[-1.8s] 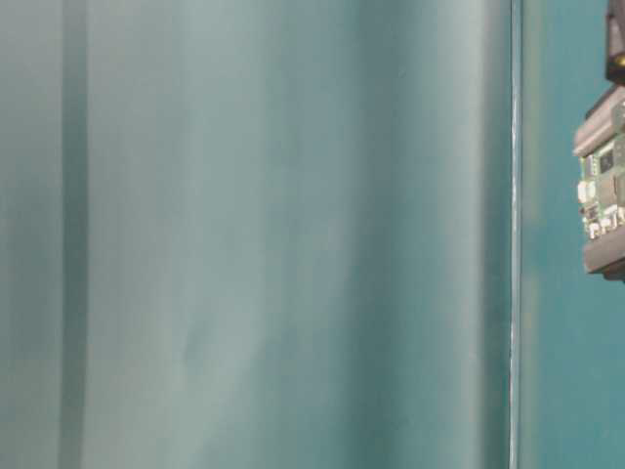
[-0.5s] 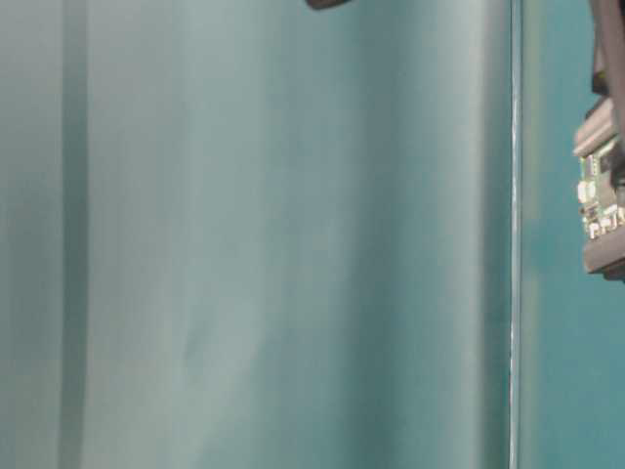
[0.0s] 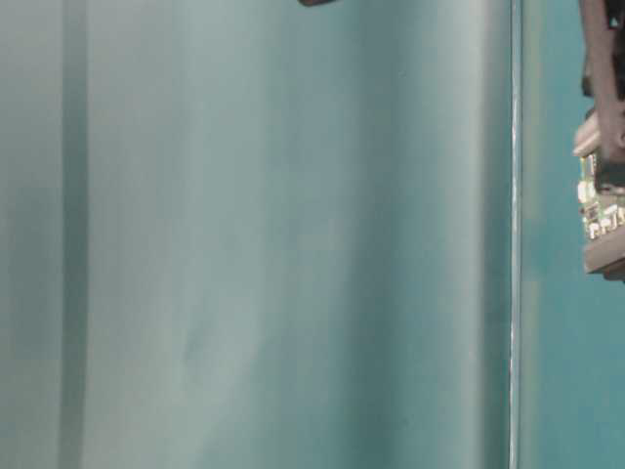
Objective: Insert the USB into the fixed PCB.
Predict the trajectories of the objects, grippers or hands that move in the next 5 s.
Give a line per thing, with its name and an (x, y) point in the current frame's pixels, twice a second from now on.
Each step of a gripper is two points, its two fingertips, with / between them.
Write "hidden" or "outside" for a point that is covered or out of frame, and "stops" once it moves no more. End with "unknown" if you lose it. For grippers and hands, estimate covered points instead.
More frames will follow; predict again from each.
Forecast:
black USB plug: (614, 181) (603, 168) (607, 171) (613, 176) (615, 179) (613, 182) (612, 183) (612, 174) (609, 172) (606, 170) (610, 166)
right gripper: (614, 187)/(610, 179) (602, 175)/(599, 167) (606, 178)/(603, 171) (613, 183)/(610, 175) (616, 186)/(612, 178) (614, 189)/(610, 181) (613, 190)/(609, 183) (612, 181)/(609, 174) (608, 180)/(605, 172) (605, 178)/(602, 170) (610, 174)/(606, 166)

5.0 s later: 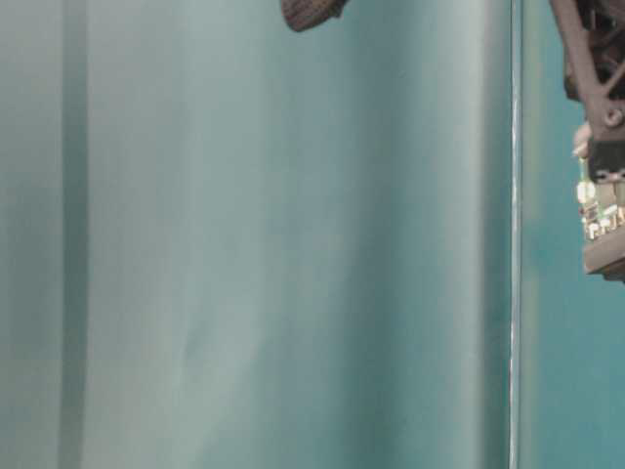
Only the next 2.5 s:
right gripper: (610, 174)/(606, 166) (613, 172)/(609, 164) (622, 164)/(619, 156) outside outside outside

